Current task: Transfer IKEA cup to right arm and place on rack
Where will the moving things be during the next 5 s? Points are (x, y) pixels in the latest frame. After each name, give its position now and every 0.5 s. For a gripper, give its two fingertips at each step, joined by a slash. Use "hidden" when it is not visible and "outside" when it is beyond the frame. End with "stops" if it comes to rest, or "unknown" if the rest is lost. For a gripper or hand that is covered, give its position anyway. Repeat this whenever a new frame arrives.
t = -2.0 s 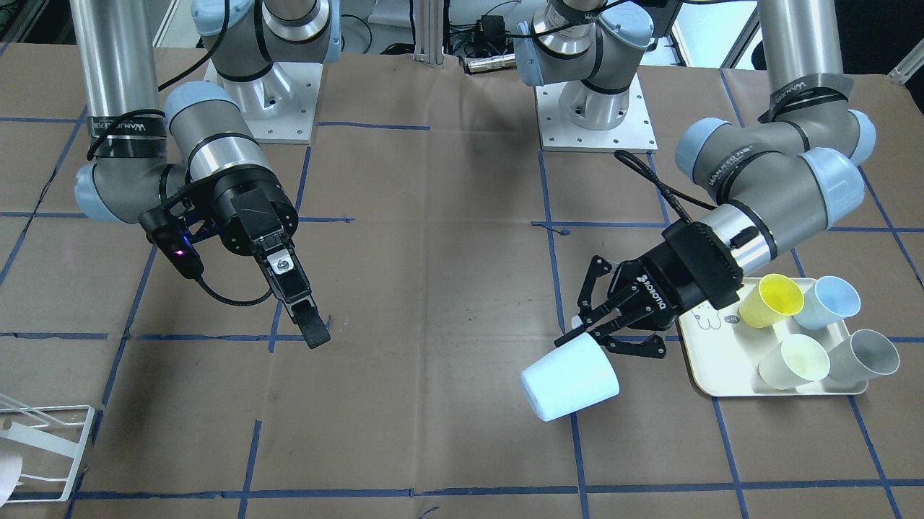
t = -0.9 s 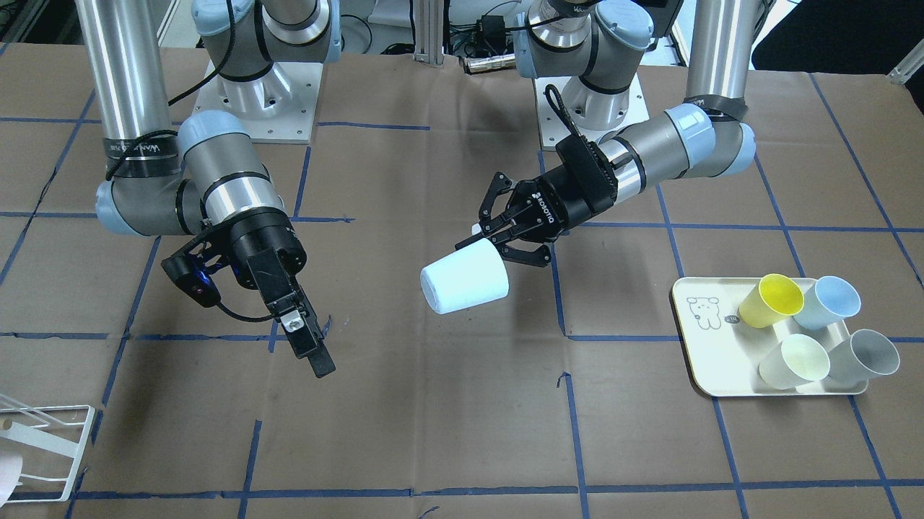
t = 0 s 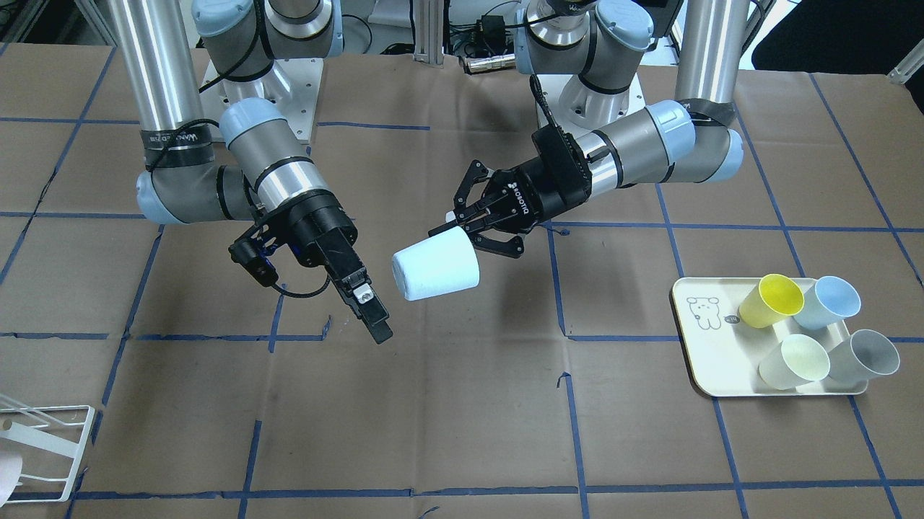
robot's right gripper: (379, 322)/(386, 339) (370, 305)/(378, 324) (368, 298)/(377, 317) (381, 288)/(388, 308) (391, 285)/(396, 306) (409, 280)/(411, 301) (414, 278)/(415, 299) (420, 274)/(421, 296) (423, 275)/(422, 296) (427, 283)/(426, 298) (428, 284)/(427, 298)

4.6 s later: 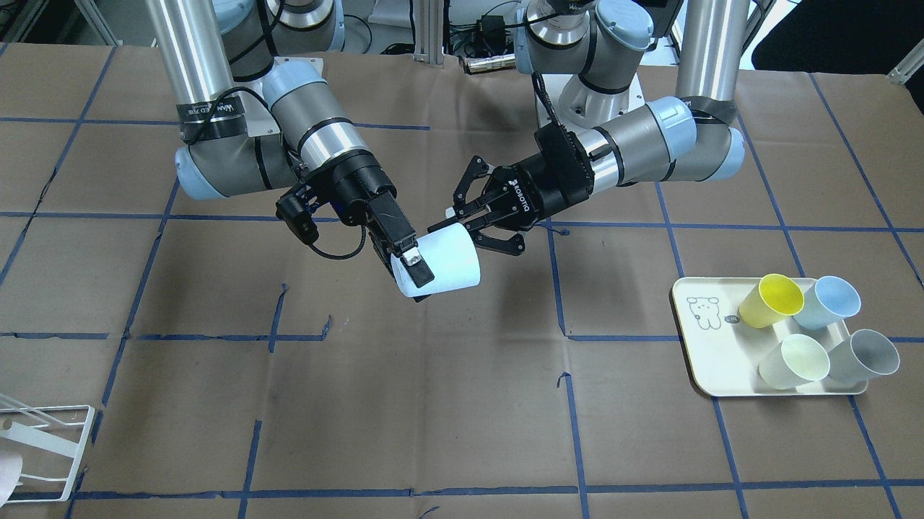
pale blue plastic cup: (437, 262) (437, 261) (420, 266) (356, 291) (292, 316) (253, 332) hidden hidden hidden hidden hidden
robot's left gripper: (430, 239)/(429, 236) (442, 257)/(426, 225) (465, 268)/(431, 203) (523, 302)/(480, 241) (601, 331)/(546, 296) (670, 321)/(610, 314) (682, 290)/(620, 294) (677, 242)/(612, 248) (678, 213)/(612, 218) stops
robot's right gripper: (427, 283)/(427, 297) (428, 284)/(427, 298) (427, 284)/(427, 298) (400, 297)/(402, 311) (304, 326)/(301, 346) (205, 354)/(168, 377) (60, 375)/(2, 388) outside outside outside outside

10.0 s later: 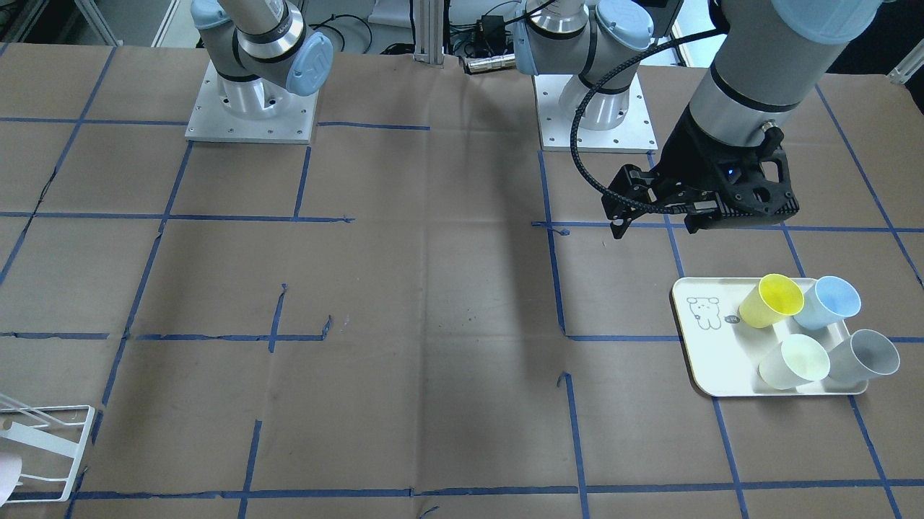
robot's right gripper: outside (50, 271)/outside (197, 208)/(118, 230) (309, 179)/(240, 199) (307, 156)/(235, 170) (291, 148)/(219, 157) (284, 144)/(212, 152) stops

